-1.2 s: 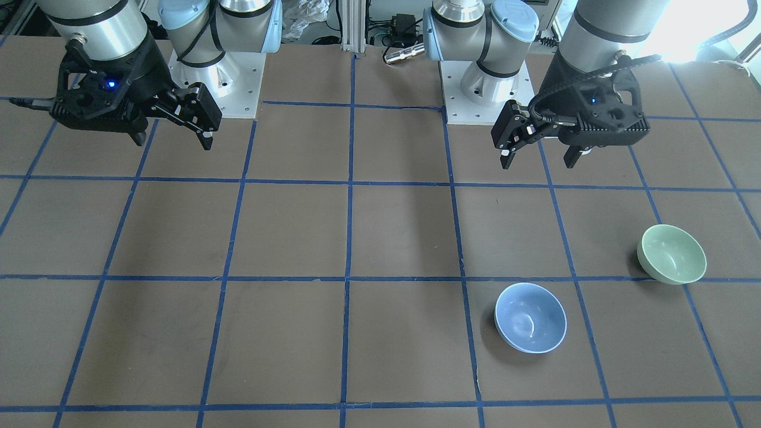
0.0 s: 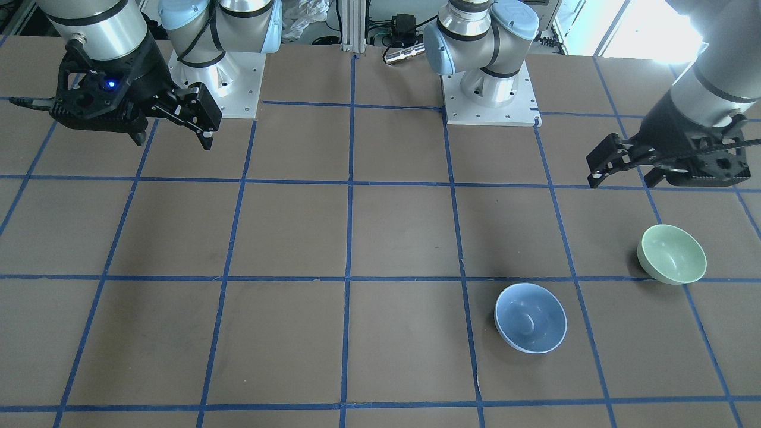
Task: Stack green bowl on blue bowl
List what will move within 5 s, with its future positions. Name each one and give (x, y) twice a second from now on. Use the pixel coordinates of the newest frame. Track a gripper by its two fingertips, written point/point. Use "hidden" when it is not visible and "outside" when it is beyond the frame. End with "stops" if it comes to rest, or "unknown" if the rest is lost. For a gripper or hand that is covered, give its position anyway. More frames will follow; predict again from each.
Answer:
green bowl: (672, 254) (672, 254) (672, 254) (672, 254) (672, 254) (664, 260) (655, 266) (640, 274) (598, 291) (555, 308) (541, 313)
robot's left gripper: (641, 185)/(589, 184) (704, 205)/(658, 201) (728, 227)/(687, 223) (724, 250)/(686, 246) (705, 262)/(677, 257) (691, 263)/(688, 262) (702, 262)/(700, 261) (666, 284)/(663, 283) (597, 296)/(595, 296) (573, 312)/(571, 312) (567, 312)/(565, 312)

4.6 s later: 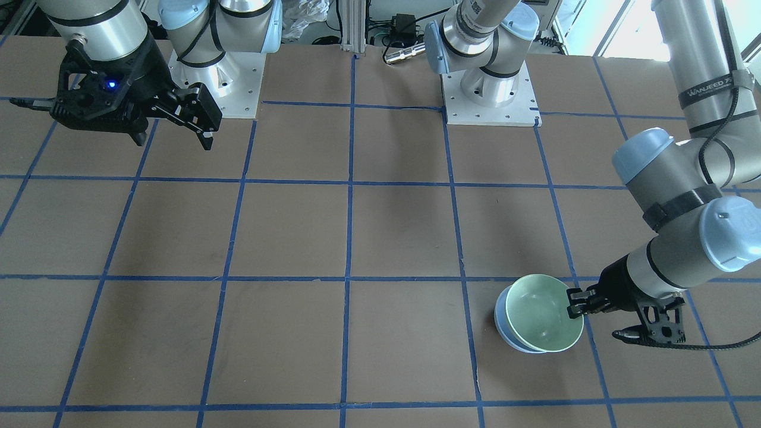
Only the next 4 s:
robot's left gripper: (571, 313)/(569, 313) (566, 312)/(564, 312) (566, 313)/(563, 313) (584, 314)/(557, 315) (581, 288)/(535, 290) (555, 211)/(501, 214) (545, 171)/(488, 172) (546, 160)/(489, 161) (545, 158)/(488, 159)

